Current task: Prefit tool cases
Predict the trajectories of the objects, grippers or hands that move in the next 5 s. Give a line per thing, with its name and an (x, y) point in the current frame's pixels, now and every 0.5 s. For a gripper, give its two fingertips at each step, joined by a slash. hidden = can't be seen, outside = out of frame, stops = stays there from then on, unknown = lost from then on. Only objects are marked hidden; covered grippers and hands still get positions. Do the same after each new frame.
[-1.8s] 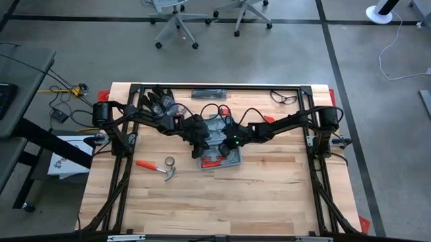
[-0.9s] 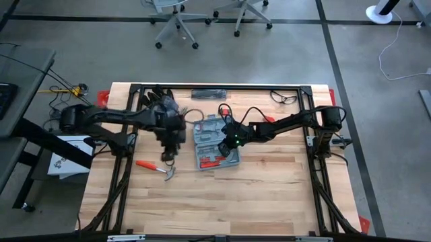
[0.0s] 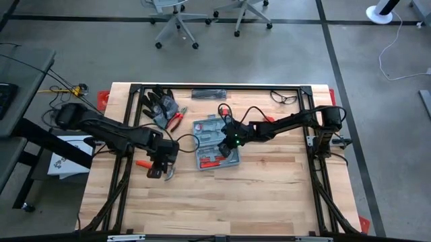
red-handled claw hammer: (156, 169) (156, 169) (158, 169) (179, 162) (201, 155) (218, 149) (218, 151) stops
robot's left gripper: (166, 164)/(164, 170) (168, 169)/(167, 176) (168, 170)/(169, 174) (185, 168)/(185, 168) (212, 145)/(212, 146) (231, 146)/(231, 147) (231, 150)/(231, 151) (229, 146)/(230, 150) (214, 152)/(214, 152) (214, 157)/(214, 157) (216, 154)/(216, 154)
robot's right gripper: (218, 146)/(218, 146) (229, 131)/(229, 131) (242, 125)/(242, 125) (245, 126)/(245, 126) (245, 123)/(245, 123) (250, 118)/(250, 118) (251, 116)/(251, 116) (251, 117)/(251, 117) (236, 141)/(236, 141) (240, 152)/(240, 152) (236, 150)/(236, 150)

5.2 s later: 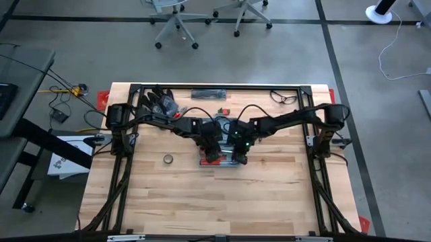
robot's left gripper: (217, 153)/(217, 153) (225, 152)/(225, 152) (226, 149)/(226, 149) (223, 154)/(223, 154) (226, 152)/(226, 152) (232, 128)/(232, 128) (238, 110)/(238, 110) (239, 106)/(239, 106) (236, 111)/(236, 111) (218, 118)/(218, 118) (208, 100)/(208, 100)
robot's right gripper: (235, 159)/(235, 159) (235, 150)/(235, 150) (239, 146)/(239, 146) (239, 151)/(239, 151) (239, 142)/(239, 142) (239, 115)/(239, 115) (246, 108)/(246, 108) (240, 109)/(240, 109) (242, 110)/(242, 110) (257, 115)/(257, 115) (257, 106)/(257, 106)

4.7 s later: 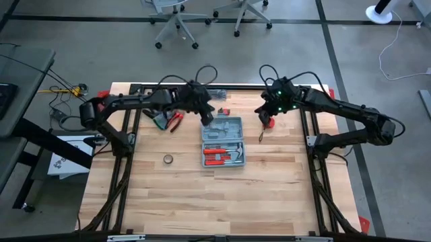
robot's left gripper: (215, 109)/(215, 109) (207, 105)/(207, 105) (212, 101)/(215, 105) (221, 99)/(223, 104) (219, 101)/(221, 105) (218, 104)/(220, 108) (220, 106)/(222, 110) (220, 108)/(221, 110) (222, 104)/(222, 104) (217, 110)/(217, 110) (217, 117)/(217, 117)
robot's right gripper: (256, 112)/(256, 112) (256, 104)/(256, 104) (244, 118)/(244, 118) (242, 121)/(242, 121) (243, 118)/(243, 118) (244, 117)/(244, 117) stops

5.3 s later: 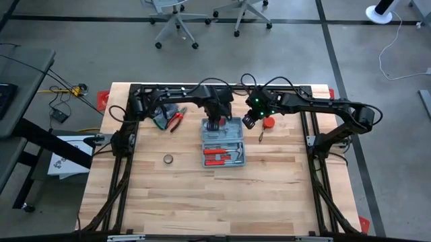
hex key set in red holder: (220, 122) (219, 124) (219, 128) (220, 133) (223, 128) (223, 128) (224, 128) (223, 128) (222, 128) (220, 127) (217, 126)
robot's left gripper: (218, 118)/(218, 118) (216, 123)/(216, 123) (198, 123)/(198, 123) (218, 129)/(218, 129) (222, 123)/(222, 123) (223, 121)/(221, 124) (213, 126)/(213, 127) (204, 134)/(204, 134) (211, 134)/(211, 134) stops
robot's right gripper: (246, 116)/(246, 116) (246, 116)/(246, 116) (245, 115)/(245, 115) (243, 117)/(244, 117) (243, 117)/(243, 117) (243, 117)/(243, 117) (234, 128)/(234, 128) (231, 133)/(231, 133) (225, 134)/(225, 134) (221, 131)/(221, 131) (221, 131)/(221, 131)

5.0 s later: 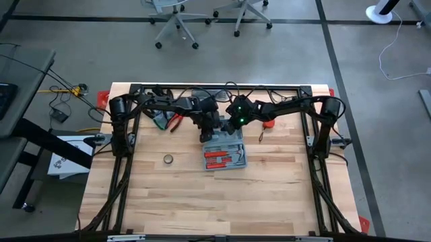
hex key set in red holder: (217, 126) (216, 126) (220, 126) (220, 126) (220, 127) (221, 128) (221, 128) (224, 130) stops
robot's left gripper: (214, 133)/(214, 133) (214, 123)/(214, 123) (217, 128)/(217, 128) (216, 124)/(216, 124) (206, 125)/(206, 125) (210, 128)/(210, 128) (216, 126)/(216, 126) (222, 134)/(222, 134) (222, 133)/(222, 133) (223, 128)/(223, 128) (222, 129)/(222, 129)
robot's right gripper: (221, 130)/(221, 130) (228, 127)/(228, 127) (230, 129)/(230, 129) (230, 129)/(230, 129) (229, 128)/(229, 128) (226, 128)/(226, 128) (226, 127)/(226, 127) (227, 127)/(227, 127) (229, 132)/(229, 132) (232, 127)/(232, 127) (218, 115)/(218, 115)

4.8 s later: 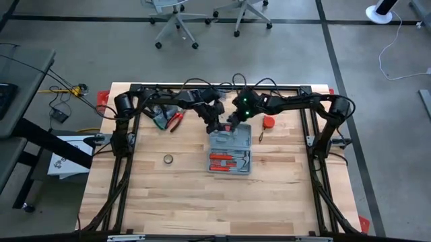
grey plastic tool case: (230, 149) (230, 149) (230, 149) (231, 150) (232, 151) (230, 158) (229, 163) stops
red-handled claw hammer: (229, 158) (229, 158) (229, 158) (230, 160) (230, 161) (229, 168) (228, 173) stops
hex key set in red holder: (227, 129) (227, 129) (227, 129) (230, 130) hidden (228, 143) (228, 143) hidden hidden hidden hidden
robot's left gripper: (222, 130)/(222, 130) (218, 115)/(218, 115) (213, 115)/(213, 115) (212, 117)/(212, 117) (212, 115)/(212, 115) (212, 122)/(212, 122) (207, 136)/(207, 136) (205, 148)/(205, 148) (204, 154)/(204, 154) (208, 149)/(208, 149) (215, 145)/(215, 145)
robot's right gripper: (227, 122)/(227, 122) (212, 111)/(212, 111) (208, 132)/(208, 132) (206, 137)/(206, 137) (216, 130)/(216, 130) (220, 141)/(220, 141) (219, 148)/(219, 148) (218, 151)/(218, 151) (214, 155)/(214, 155) (207, 148)/(207, 148) (206, 151)/(206, 151)

